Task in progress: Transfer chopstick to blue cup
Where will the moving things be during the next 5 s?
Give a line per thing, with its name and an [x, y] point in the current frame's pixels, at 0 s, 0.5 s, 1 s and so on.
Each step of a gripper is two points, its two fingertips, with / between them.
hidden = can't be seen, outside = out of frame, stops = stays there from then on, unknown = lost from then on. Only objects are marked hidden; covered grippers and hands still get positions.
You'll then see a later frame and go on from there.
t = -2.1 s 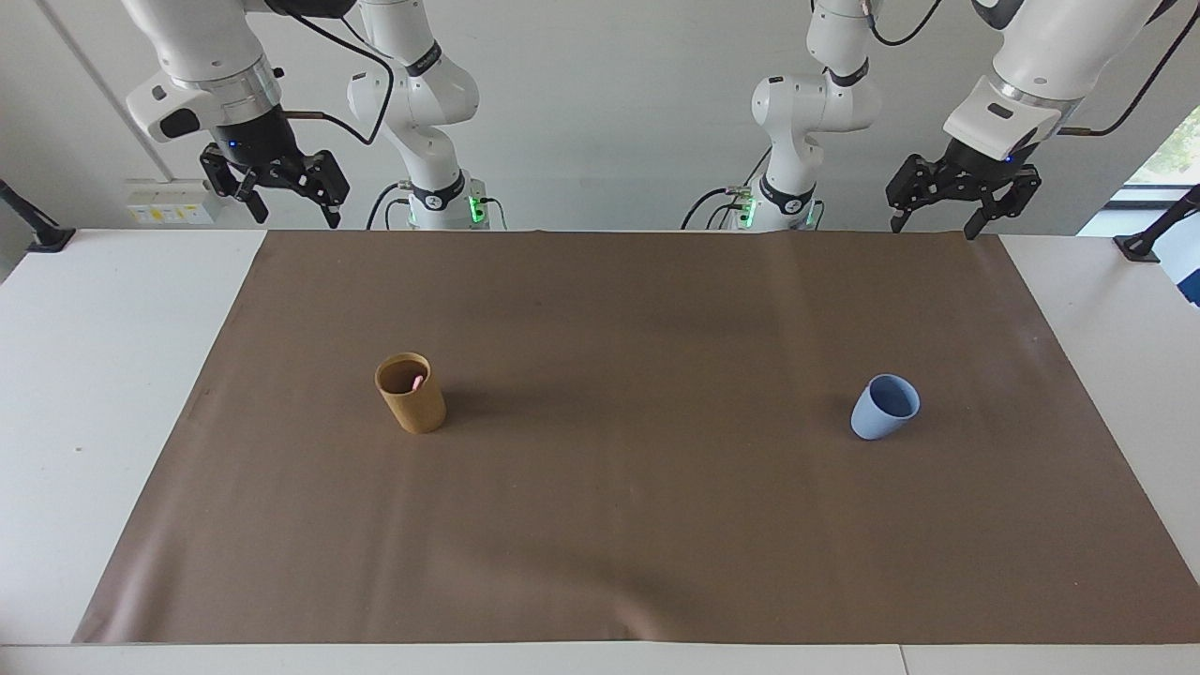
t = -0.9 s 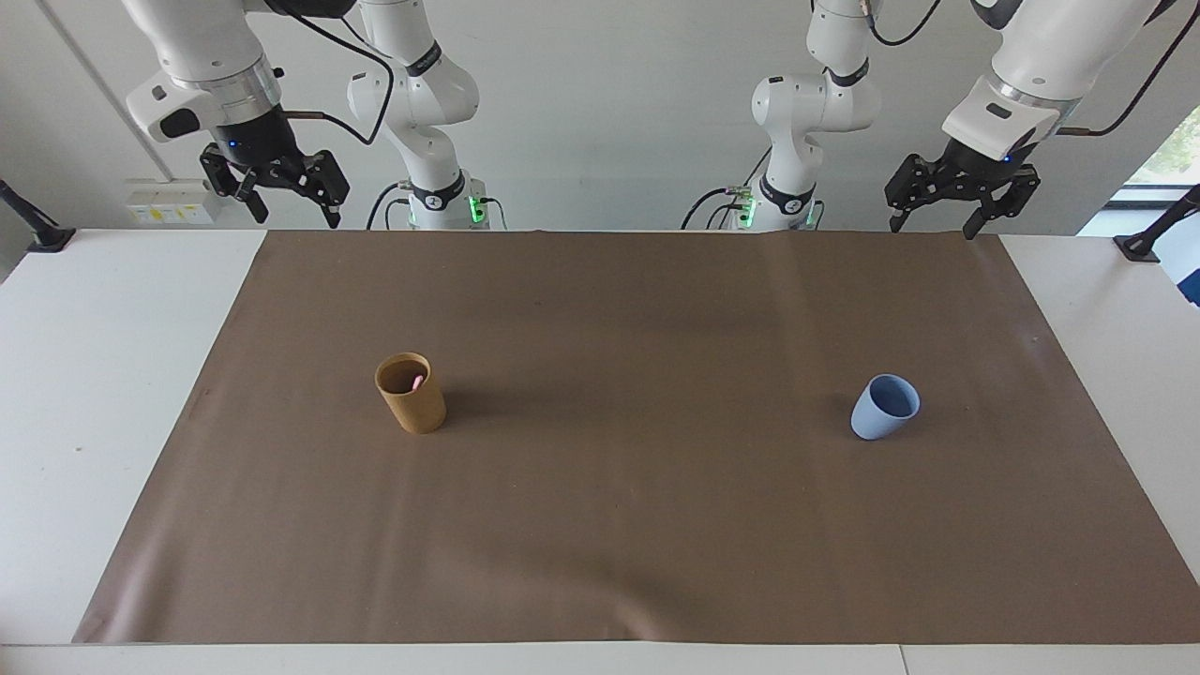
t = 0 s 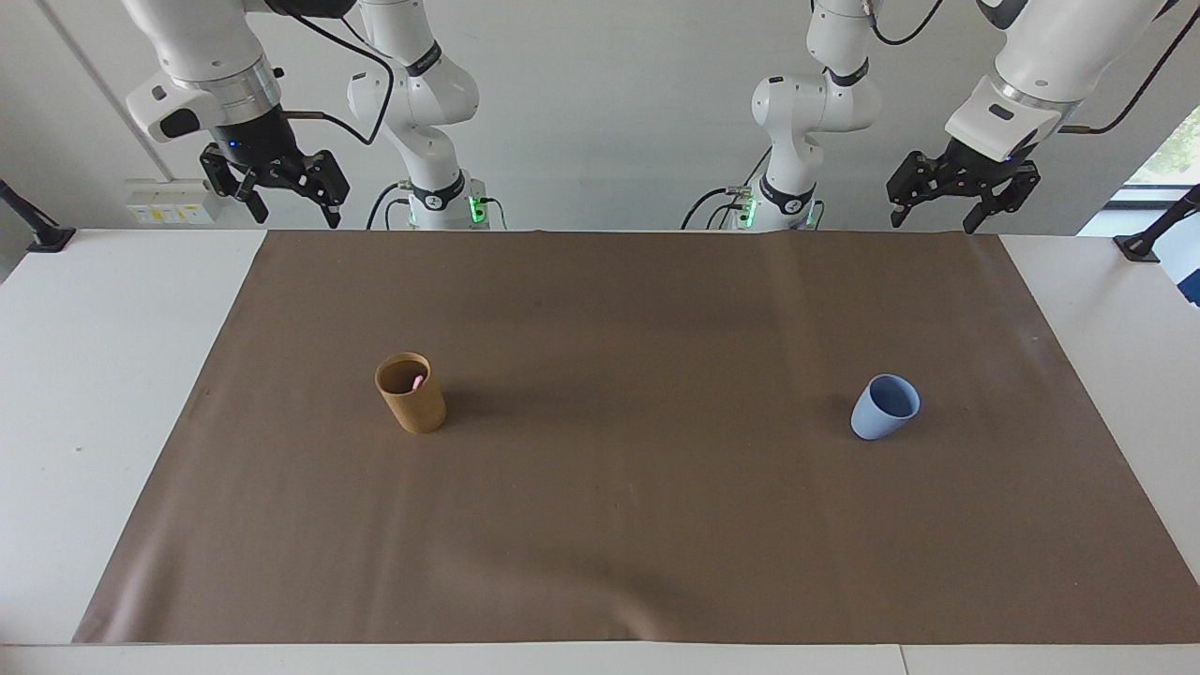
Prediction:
robot's left gripper: [900, 222]/[968, 227] [901, 222]/[968, 227] [901, 222]/[968, 227] [901, 222]/[969, 227] [906, 222]/[974, 229] [920, 233]/[988, 238] [909, 282]/[975, 287] [906, 358]/[967, 360] [895, 393]/[949, 394] [900, 411]/[918, 411] [883, 408]/[885, 408]

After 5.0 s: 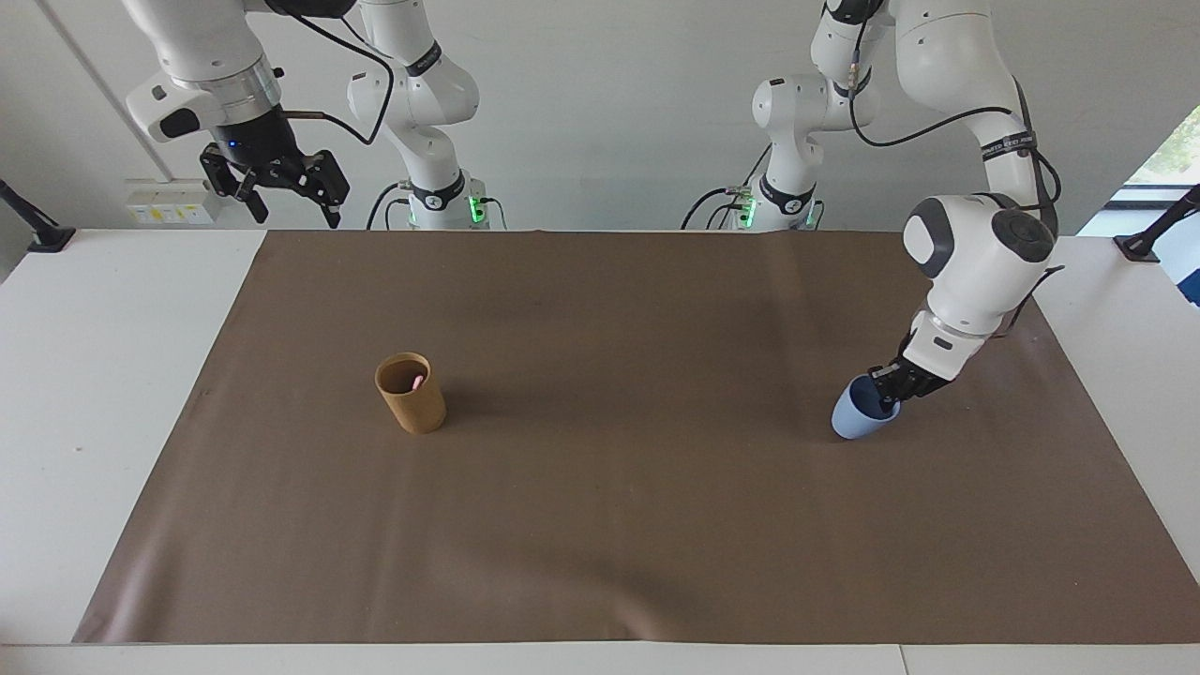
blue cup: [864, 407] [721, 384] [658, 362] [649, 363] stops
robot's left gripper: [883, 408]/[885, 408] [741, 385]/[743, 385] [678, 363]/[681, 363] [654, 358]/[683, 358] [693, 338]/[745, 337] [827, 306]/[886, 311] [913, 261]/[982, 263] [917, 247]/[986, 249] [909, 246]/[978, 249] [925, 246]/[993, 247] [925, 246]/[993, 247]
robot's right gripper: [266, 219]/[334, 224] [266, 219]/[334, 224] [266, 219]/[334, 224] [266, 219]/[334, 224] [266, 219]/[334, 224] [266, 219]/[334, 224] [266, 219]/[334, 224] [266, 219]/[334, 224] [270, 229]/[340, 228] [313, 292]/[379, 272] [371, 377]/[428, 343]

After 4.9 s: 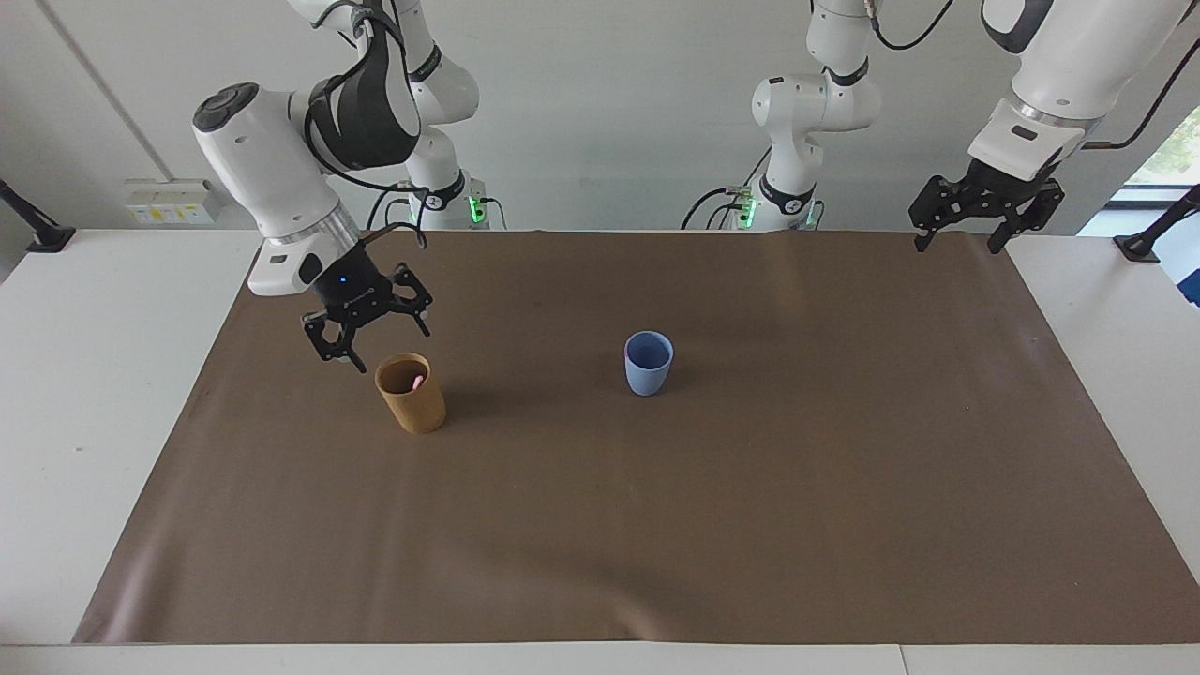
pink chopstick: [414, 392] [414, 392] [414, 392] [414, 392] hidden [402, 375] [401, 330] [501, 307] [614, 303] [652, 323] [656, 347]
robot's right gripper: [365, 366]/[423, 334] [384, 406]/[439, 371] [400, 413]/[445, 383] [402, 410]/[430, 391] [415, 402]/[419, 399] [403, 379]/[407, 376] [399, 329]/[404, 325] [512, 300]/[517, 297] [632, 307]/[637, 305] [667, 324]/[672, 322] [681, 345]/[685, 343]

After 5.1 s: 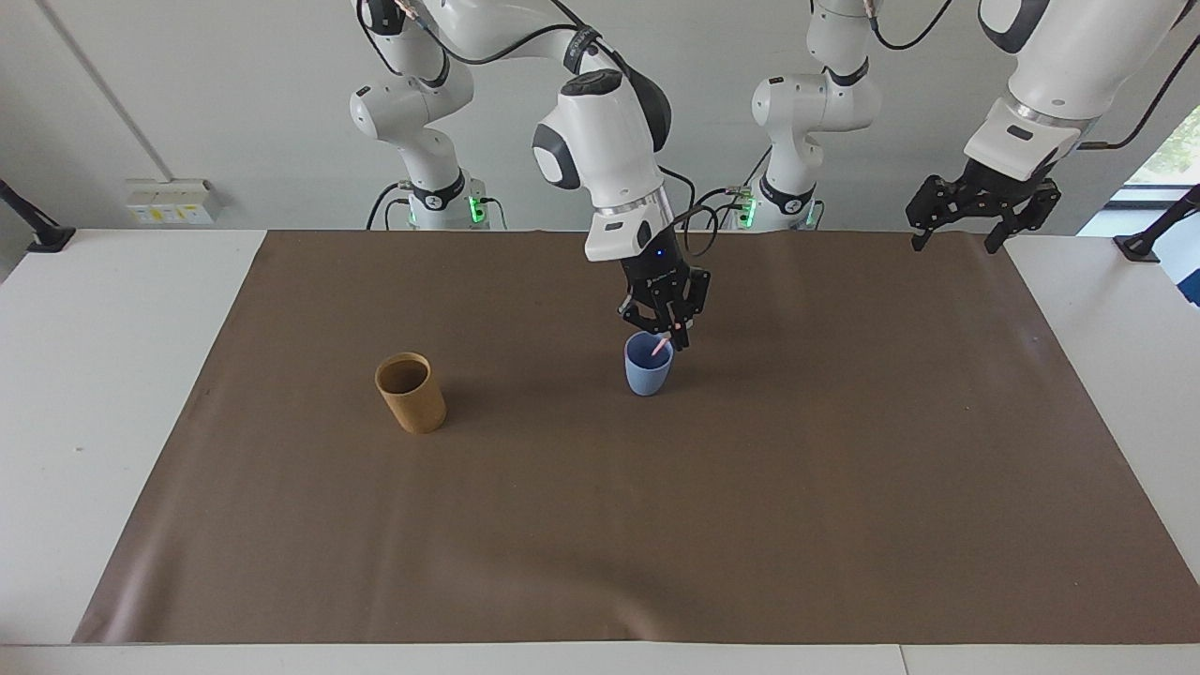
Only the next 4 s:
robot's right gripper: [679, 349]/[684, 346] [661, 365]/[690, 351] [568, 350]/[630, 329] [426, 285]/[494, 276] [318, 243]/[385, 245] [277, 224]/[347, 226] [274, 212]/[343, 216] stops

